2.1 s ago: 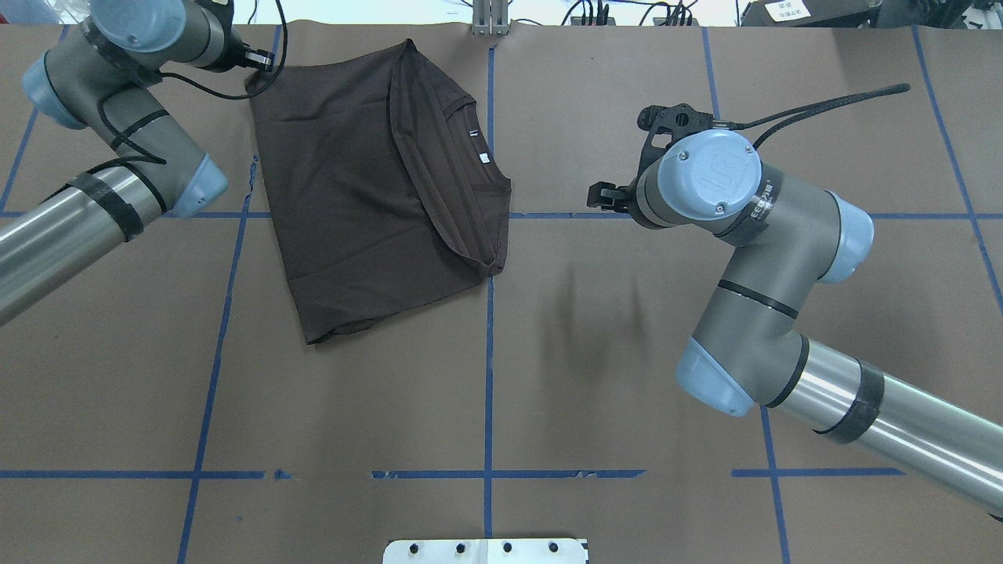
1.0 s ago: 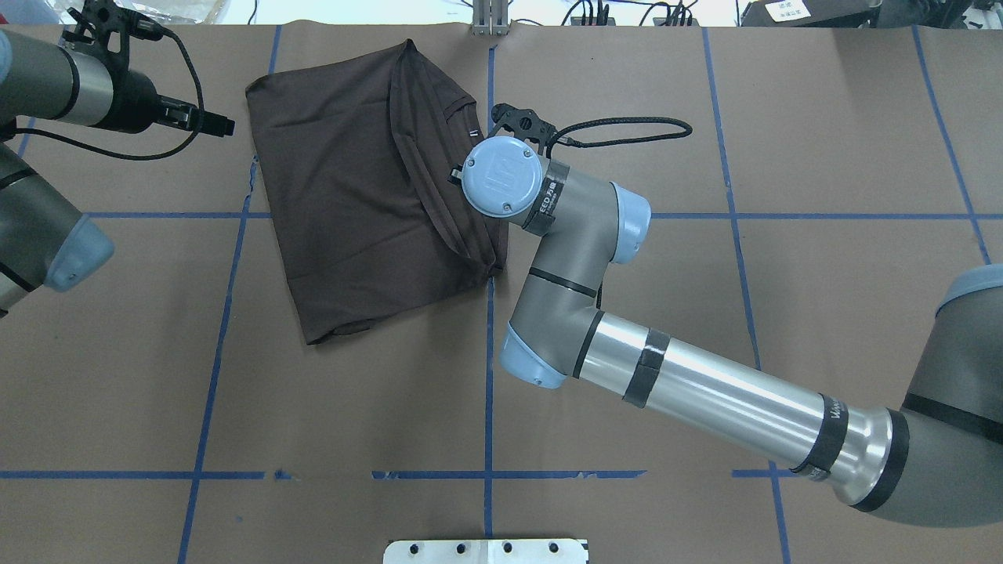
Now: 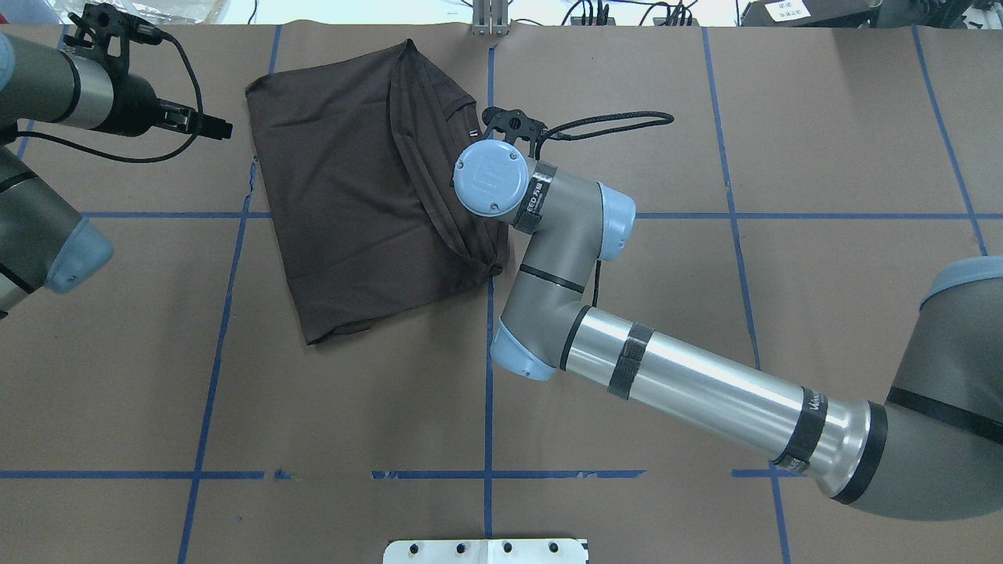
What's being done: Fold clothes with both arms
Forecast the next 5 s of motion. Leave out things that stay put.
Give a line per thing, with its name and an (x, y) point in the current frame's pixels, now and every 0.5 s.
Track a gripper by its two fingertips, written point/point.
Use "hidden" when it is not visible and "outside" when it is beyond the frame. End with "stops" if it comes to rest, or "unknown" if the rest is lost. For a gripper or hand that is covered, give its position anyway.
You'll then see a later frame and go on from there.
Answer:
dark brown T-shirt: (373, 185) (373, 185) (373, 185) (373, 185) (432, 224) (494, 269) (513, 283) (519, 288) stops
robot's left gripper: (178, 116)/(229, 132) (178, 117)/(229, 133) (178, 118)/(229, 134) (181, 117)/(232, 132) (197, 126)/(247, 140) (230, 156)/(279, 167) (251, 199)/(299, 206) (251, 225)/(300, 231) (266, 242)/(316, 245) stops
robot's right gripper: (490, 195)/(511, 201) (492, 203)/(513, 209) (496, 206)/(506, 209) (503, 205)/(504, 205) (560, 262)/(560, 262) (614, 335)/(615, 335) (635, 364)/(641, 364) (593, 385)/(640, 384) (560, 412)/(603, 403) (566, 413)/(593, 402) (579, 416)/(588, 412)

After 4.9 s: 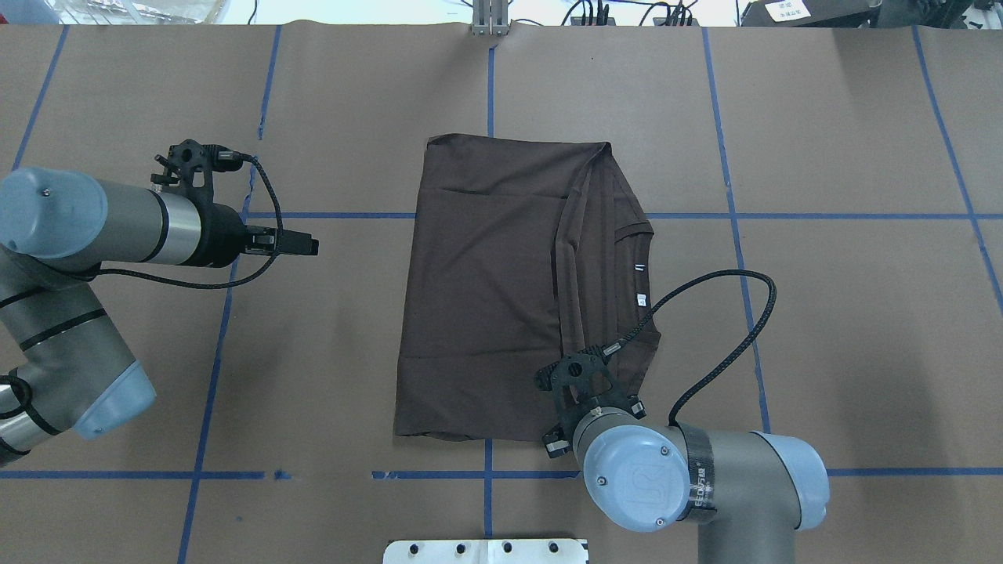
robot's left gripper: (267, 243)/(316, 247) (266, 243)/(316, 246) (267, 243)/(316, 247) (267, 244)/(317, 247) (270, 244)/(320, 248) (314, 292)/(364, 290) (384, 377)/(410, 367) (390, 410)/(417, 398) (395, 436)/(423, 424) (404, 434)/(432, 422) (401, 430)/(431, 416)
robot's right gripper: (576, 418)/(590, 411) (585, 401)/(585, 401) (606, 412)/(606, 412) (613, 429)/(614, 429) (579, 419)/(623, 420) (612, 391)/(672, 395) (634, 380)/(692, 386) stops

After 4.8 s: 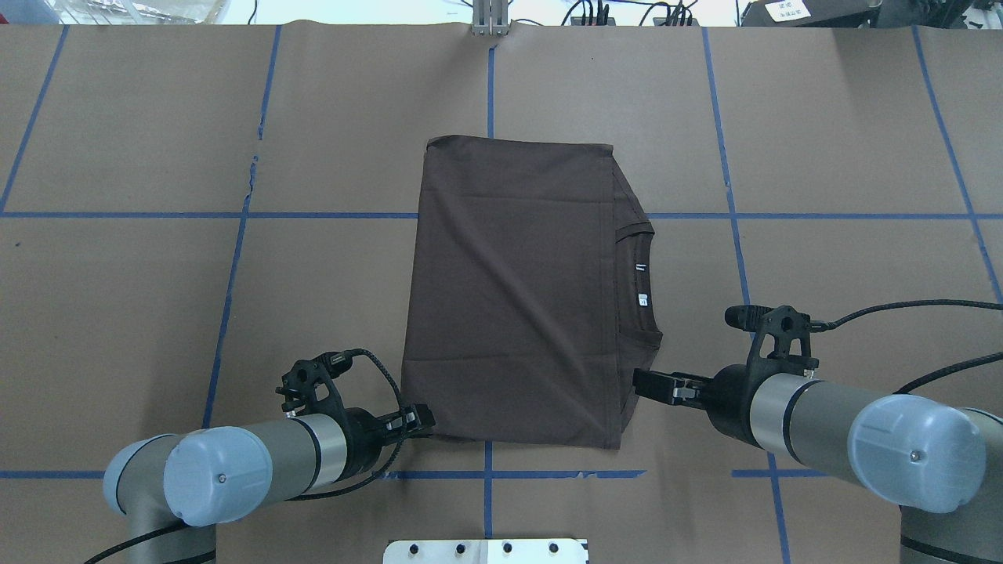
robot's left gripper: (405, 429)/(434, 417) (403, 430)/(430, 418) (408, 427)/(428, 418) (419, 420)/(420, 420) stops
robot's right gripper: (636, 376)/(694, 382) (637, 375)/(694, 381) (638, 374)/(696, 380) (635, 363)/(687, 379) (591, 377)/(638, 400) (588, 398)/(630, 420) (592, 400)/(631, 420) (592, 401)/(631, 421) (593, 402)/(632, 422) (598, 403)/(627, 418) (610, 406)/(613, 408)

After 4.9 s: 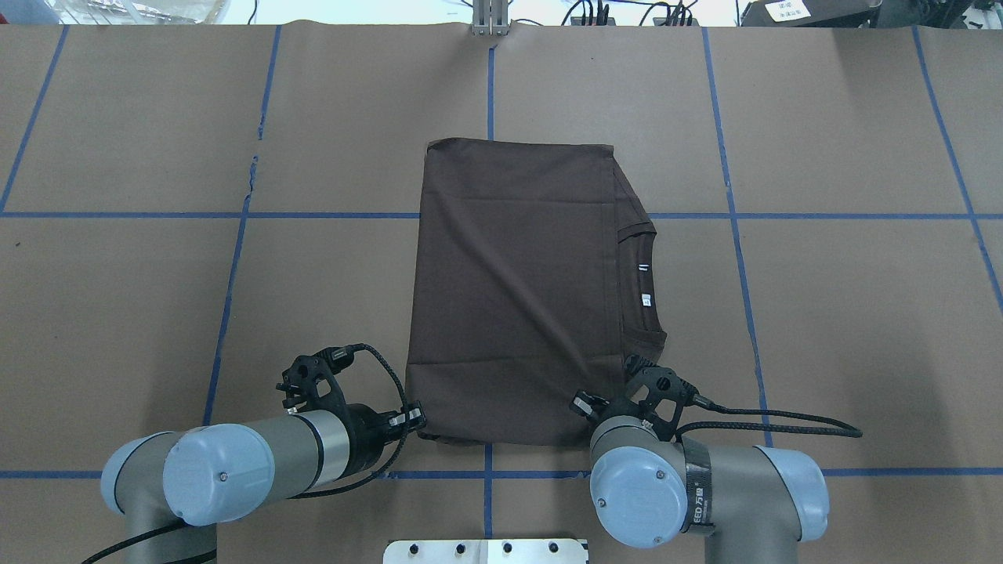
dark brown T-shirt: (528, 295) (518, 309) (494, 356) (484, 373) (484, 350) (483, 338) (483, 328) (485, 321) stops
robot's left gripper: (422, 418)/(423, 418) (421, 420)/(422, 419) (381, 446)/(383, 445) (376, 448)/(377, 448) (372, 390)/(374, 390) (379, 336)/(380, 336) (375, 294)/(376, 294) (370, 269)/(371, 268) (371, 263)/(372, 263) (349, 262)/(385, 258) (320, 254)/(378, 254)
robot's right gripper: (611, 406)/(613, 408) (599, 400)/(602, 402) (591, 428)/(594, 430) (595, 443)/(598, 445) (573, 371)/(576, 373) (564, 330)/(567, 332) (560, 311)/(562, 313) (555, 289)/(557, 291) (560, 277)/(571, 283) (539, 268)/(587, 286) (512, 294)/(570, 308)

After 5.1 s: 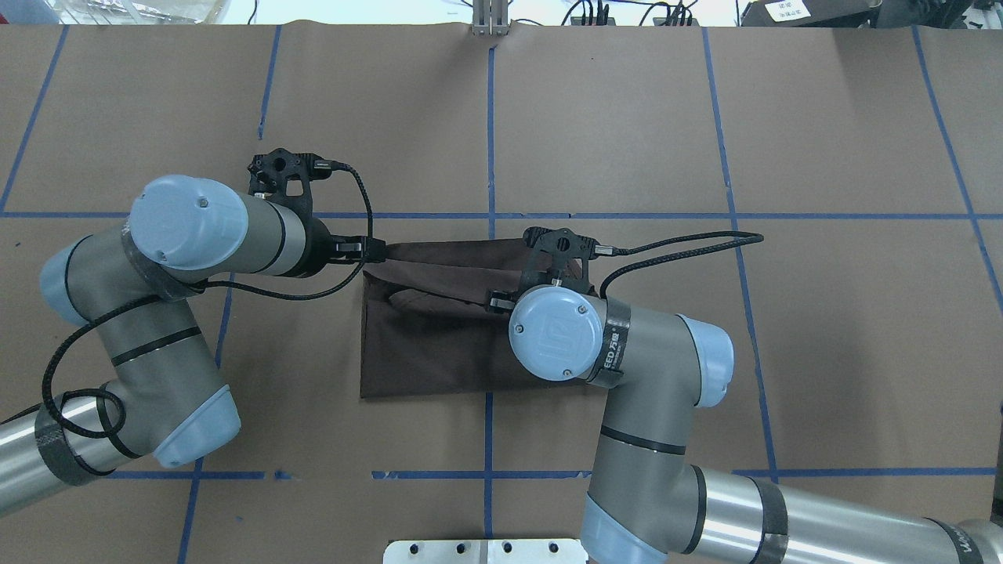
robot's left gripper: (320, 254)/(378, 254) (318, 254)/(376, 254) (318, 254)/(376, 254) (318, 254)/(376, 254) (317, 254)/(375, 254) (318, 261)/(376, 258) (349, 312)/(407, 311) (369, 344)/(427, 345) (371, 325)/(429, 324) (371, 268)/(427, 265) (354, 208)/(409, 205)
robot's right gripper: (510, 300)/(569, 312) (509, 332)/(568, 329) (515, 338)/(573, 331) (530, 313)/(586, 306) (555, 245)/(611, 239) (573, 168)/(628, 168) (572, 160)/(628, 162) (576, 168)/(632, 169) (577, 169)/(633, 170) (577, 170)/(633, 171) (557, 181)/(614, 181)

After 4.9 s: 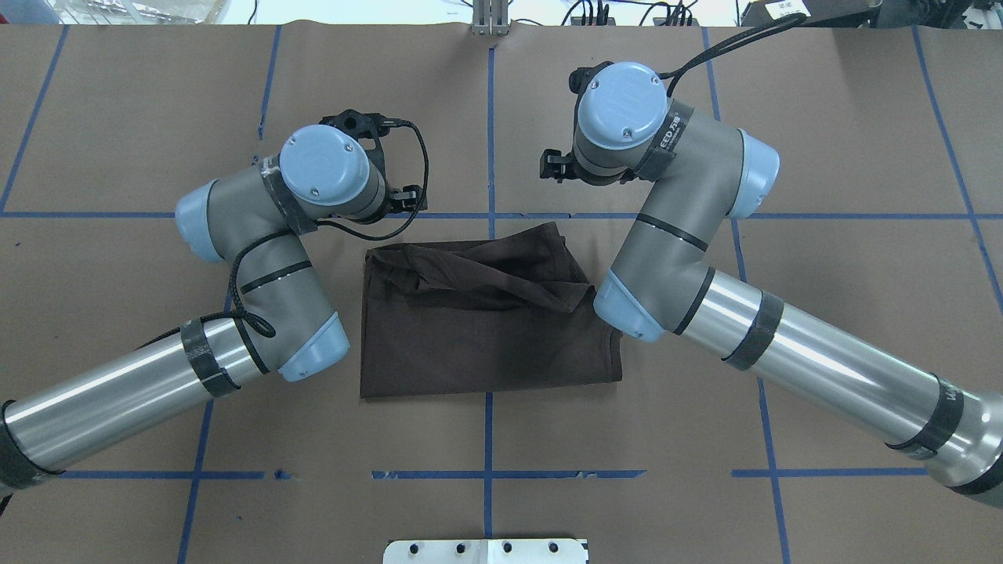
robot's left gripper: (356, 213)/(411, 209) (325, 190)/(381, 193) (316, 192)/(372, 195) (314, 193)/(370, 195) (312, 194)/(368, 197) (311, 195)/(367, 197) (311, 194)/(367, 197) (316, 196)/(372, 198) (357, 234)/(410, 228) (379, 263)/(428, 255) (396, 303)/(446, 298)
robot's right gripper: (562, 177)/(619, 178) (519, 221)/(577, 223) (507, 282)/(566, 279) (504, 319)/(563, 313) (512, 323)/(569, 315) (531, 300)/(587, 289) (566, 233)/(621, 222) (557, 198)/(612, 191) (552, 189)/(608, 184) stops

